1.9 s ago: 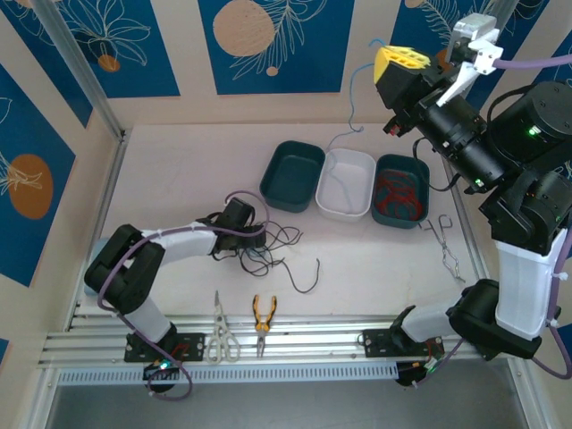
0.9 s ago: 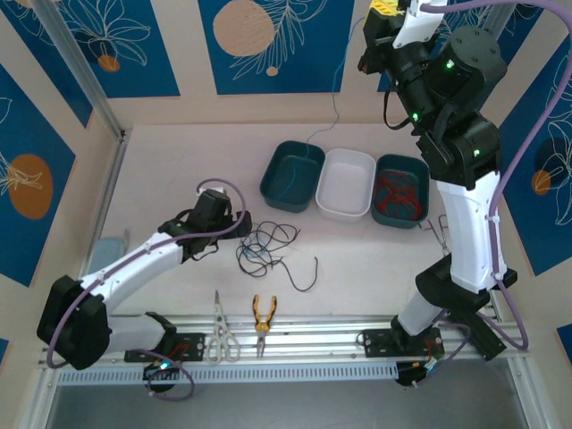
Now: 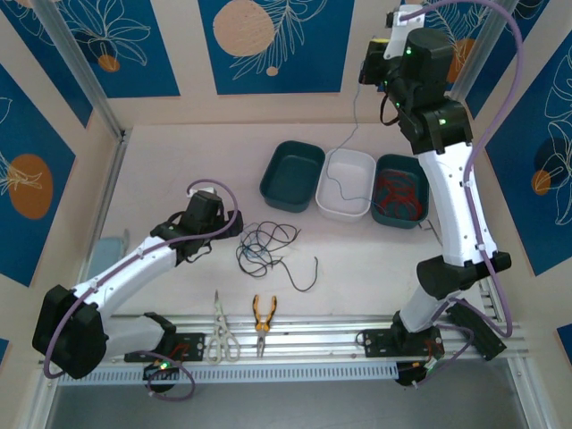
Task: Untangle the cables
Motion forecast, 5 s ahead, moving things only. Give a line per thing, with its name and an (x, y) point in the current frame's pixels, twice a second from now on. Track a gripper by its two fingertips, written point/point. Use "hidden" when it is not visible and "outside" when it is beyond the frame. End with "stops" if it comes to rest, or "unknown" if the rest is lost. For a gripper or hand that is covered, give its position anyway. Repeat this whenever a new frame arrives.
blue cable: (349, 145) (368, 116) (355, 113) (341, 109) (348, 101) (350, 117) (352, 146) (359, 167) (347, 183) (341, 190) (344, 191)
robot's right gripper: (377, 44)/(377, 44) outside (375, 3)/(375, 3) outside outside outside (383, 48)/(383, 48) (391, 108)/(392, 109) (353, 134)/(353, 134) (353, 149)/(353, 149) (367, 167)/(367, 167)

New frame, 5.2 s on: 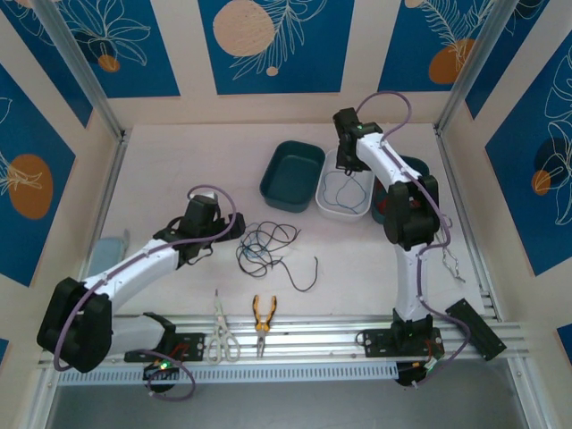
blue cable: (255, 241) (255, 241) (255, 241) (255, 241) (254, 241) (252, 240) (246, 230) (237, 216) (232, 207) (236, 190) (246, 183)
black cable: (264, 244) (264, 244) (264, 244) (264, 244) (264, 244) (264, 243) (262, 239) (256, 237) (256, 237) (252, 232) (252, 238)
black cable: (275, 261) (275, 261) (275, 261) (275, 261) (275, 261) (275, 260) (271, 256) (265, 253) (265, 253) (260, 247) (260, 250)
robot's left gripper: (207, 227)/(237, 221) (209, 229)/(238, 223) (208, 231)/(237, 224) (186, 239)/(212, 222) (177, 250)/(201, 230) (179, 249)/(203, 229) (194, 238)/(217, 222) (205, 225)/(226, 211) (224, 224)/(242, 212) (227, 219)/(233, 215) (215, 224)/(229, 214)
robot's right gripper: (357, 167)/(357, 167) (346, 173)/(358, 174) (337, 164)/(353, 166) (255, 212)/(268, 210) (236, 232)/(246, 229) (242, 233)/(242, 233) (235, 206)/(235, 206) (235, 195)/(235, 195) (231, 184)/(231, 184) (240, 169)/(240, 168) (252, 159)/(252, 159)

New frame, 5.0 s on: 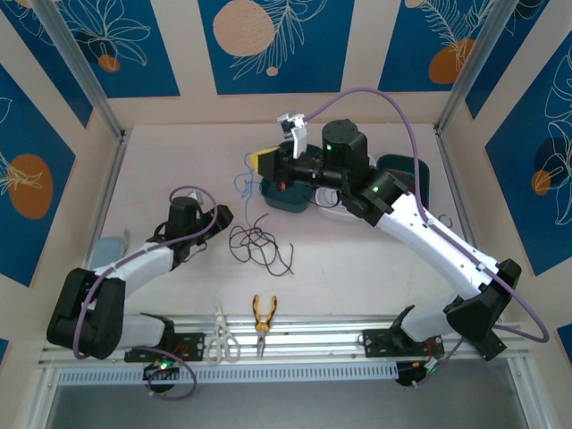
blue cable: (246, 183) (250, 163) (255, 158) (282, 163) (314, 171) (340, 178) (344, 182) stops
robot's left gripper: (214, 224)/(229, 214) (198, 210)/(222, 196) (199, 189)/(223, 182) (205, 181)/(228, 179) (203, 185)/(227, 182) (202, 192)/(227, 187) (202, 194)/(227, 189) (203, 198)/(227, 192) (202, 200)/(227, 195) (207, 218)/(232, 209) (207, 233)/(233, 222)
robot's right gripper: (252, 159)/(252, 159) (251, 135)/(251, 135) (257, 137)/(257, 137) (272, 133)/(272, 133) (323, 127)/(323, 128) (344, 147)/(344, 147) (352, 162)/(352, 162) (350, 155)/(350, 155) (345, 162)/(357, 165) (320, 169)/(339, 170) (270, 226)/(287, 217)

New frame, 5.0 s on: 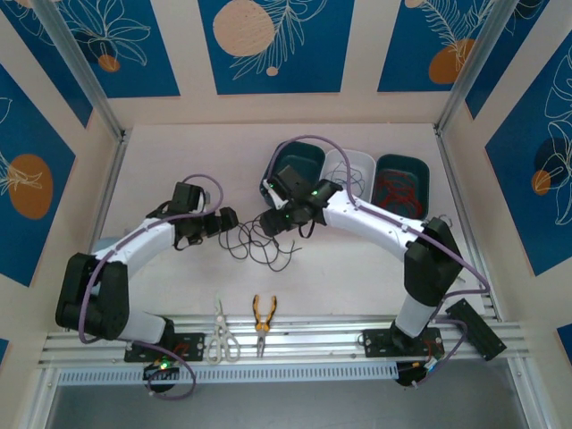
black cable: (254, 236) (254, 236) (262, 238) (264, 224) (275, 193) (286, 163) (294, 151) (300, 154) (301, 160) (295, 172) (295, 183)
robot's left gripper: (207, 233)/(233, 222) (215, 238)/(232, 229) (228, 234)/(232, 232) (230, 233)/(231, 233) (230, 233)/(231, 233) (229, 234)/(230, 234) (225, 234)/(226, 234) stops
robot's right gripper: (270, 226)/(287, 217) (266, 236)/(278, 229) (266, 231)/(267, 230) (266, 209)/(266, 209) (274, 185)/(274, 185) (295, 146)/(295, 146) (298, 131)/(298, 131) (302, 133)/(302, 133) (307, 137)/(307, 137) (302, 155)/(302, 155) (299, 171)/(299, 171)

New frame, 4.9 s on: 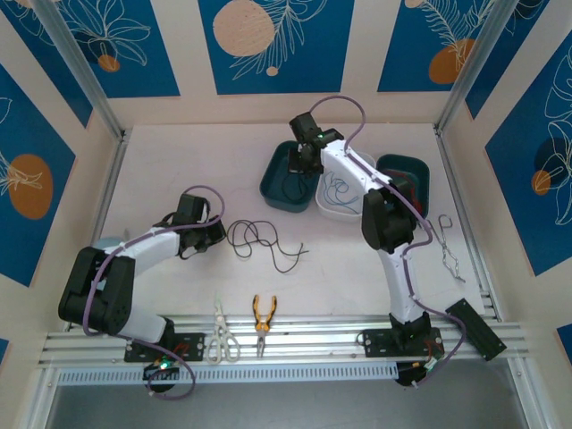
black cable: (258, 240) (258, 240) (258, 240) (258, 240) (258, 239) (258, 238) (256, 236) (246, 231) (217, 224) (217, 211) (227, 176)
black cable: (269, 248) (269, 248) (269, 248) (269, 248) (269, 247) (269, 246) (269, 245) (266, 247) (279, 252) (289, 247) (292, 246)
robot's left gripper: (223, 234)/(223, 234) (220, 235)/(225, 232) (223, 232)/(233, 228) (244, 226)/(256, 226) (248, 231)/(253, 231) (246, 231)/(246, 231) (244, 229)/(244, 229) (227, 221)/(228, 221) (194, 217)/(195, 217) (188, 213)/(188, 213) (213, 168)/(214, 168)
robot's right gripper: (300, 169)/(300, 169) (291, 167)/(300, 168) (296, 163)/(314, 164) (298, 196)/(328, 198) (294, 228)/(326, 232) (287, 252)/(312, 256) (295, 254)/(310, 257) (310, 256)/(310, 256) (333, 253)/(333, 253) (348, 245)/(348, 245) (345, 249)/(345, 249)

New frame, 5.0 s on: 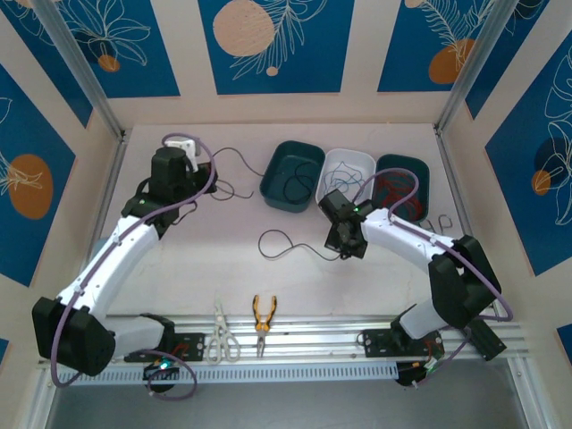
black cable: (227, 176) (260, 146) (288, 147) (292, 163) (296, 170) stops
black cable: (292, 246) (292, 247) (298, 248) (301, 249) (302, 249) (303, 250) (303, 250) (303, 250) (303, 250) (303, 250) (298, 245)
robot's left gripper: (213, 169)/(213, 169) (249, 138)/(249, 138) (274, 141)/(274, 141) (272, 147)/(273, 147) (276, 164)/(276, 164) (276, 172)/(276, 171) (280, 178)/(280, 178) (273, 181)/(274, 181) (275, 182)/(285, 179) (265, 168)/(292, 158) (247, 175)/(278, 172)
robot's right gripper: (345, 249)/(345, 249) (344, 253)/(344, 253) (348, 256)/(348, 256) (353, 258)/(353, 258) (355, 259)/(355, 259) (356, 259)/(356, 259) (355, 258)/(355, 258) (355, 257)/(355, 257) (355, 257)/(355, 257) (355, 256)/(355, 256) (347, 243)/(348, 243)

